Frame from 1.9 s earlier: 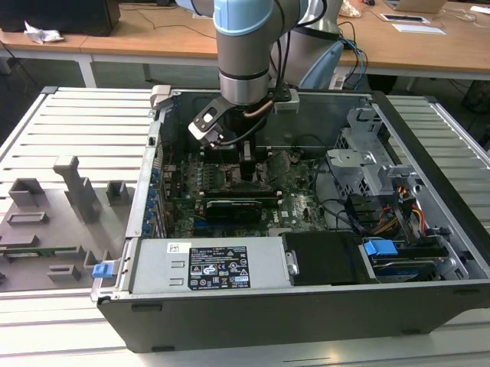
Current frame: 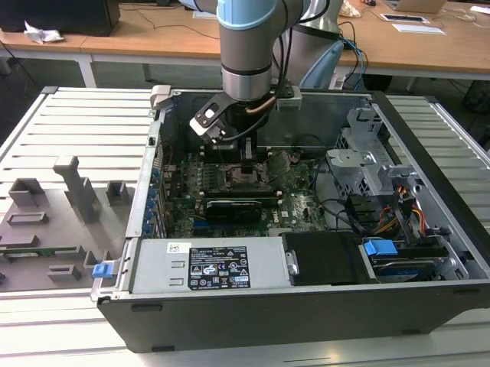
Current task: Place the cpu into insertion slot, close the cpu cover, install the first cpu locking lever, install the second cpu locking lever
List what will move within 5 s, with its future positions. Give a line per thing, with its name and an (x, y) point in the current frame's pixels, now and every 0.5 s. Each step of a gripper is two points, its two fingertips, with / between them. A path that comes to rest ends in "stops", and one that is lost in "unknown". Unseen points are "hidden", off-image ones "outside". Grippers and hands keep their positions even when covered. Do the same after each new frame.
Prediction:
gripper: (247, 173)/(247, 173) (247, 171)/(247, 171) (248, 166)/(248, 166) (248, 165)/(247, 165) (246, 166)/(246, 166) (245, 163)/(245, 163) (246, 158)/(246, 158) (248, 159)/(248, 158) (249, 159)/(248, 159) (253, 160)/(253, 159) (258, 159)/(258, 159)

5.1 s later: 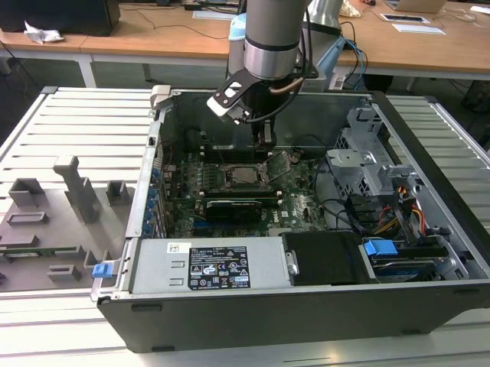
gripper: (258, 159)/(258, 159) (259, 156)/(259, 156) (275, 156)/(275, 156) (283, 157)/(283, 157) (286, 157)/(286, 157) (289, 158)/(289, 157) (292, 157)/(292, 157) (295, 157)/(295, 157) stops

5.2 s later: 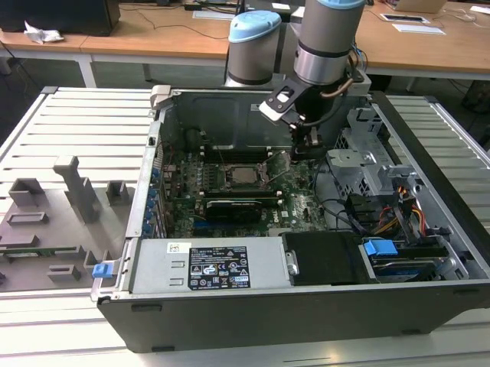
metal CPU socket cover: (276, 167) (274, 166) (273, 165) (270, 165) (268, 165) (266, 164) (263, 164) (260, 164) (255, 167) (246, 174) (246, 174)
gripper: (296, 161)/(296, 160) (291, 161)/(291, 160) (289, 161)/(289, 160) (288, 161)/(287, 160) (284, 161)/(284, 160) (279, 161)/(279, 161) (275, 161)/(275, 161) (272, 161)/(272, 161) (267, 161)/(267, 161) (263, 162)/(263, 161) (259, 164)/(259, 164)

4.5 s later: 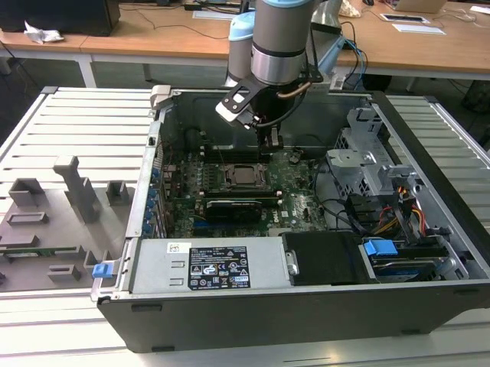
gripper: (263, 162)/(263, 161) (259, 164)/(259, 164) (252, 169)/(252, 169) (248, 171)/(248, 170) (243, 173)/(243, 172) (239, 174)/(239, 173) (237, 175)/(237, 175) (237, 176)/(237, 176) (237, 177)/(237, 177) (239, 178)/(239, 177) (239, 174)/(239, 174)

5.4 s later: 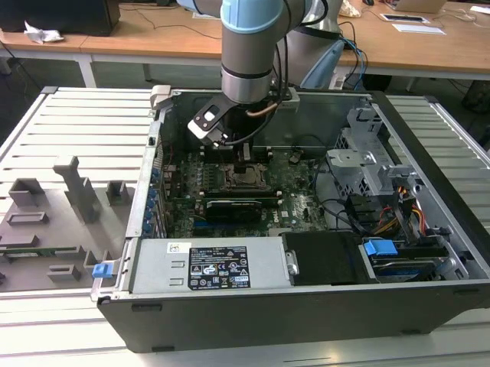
gripper: (240, 173)/(240, 173) (243, 173)/(243, 173) (244, 173)/(244, 173) (244, 173)/(244, 173) (244, 170)/(244, 170) (245, 167)/(245, 166) (245, 164)/(245, 164) stops

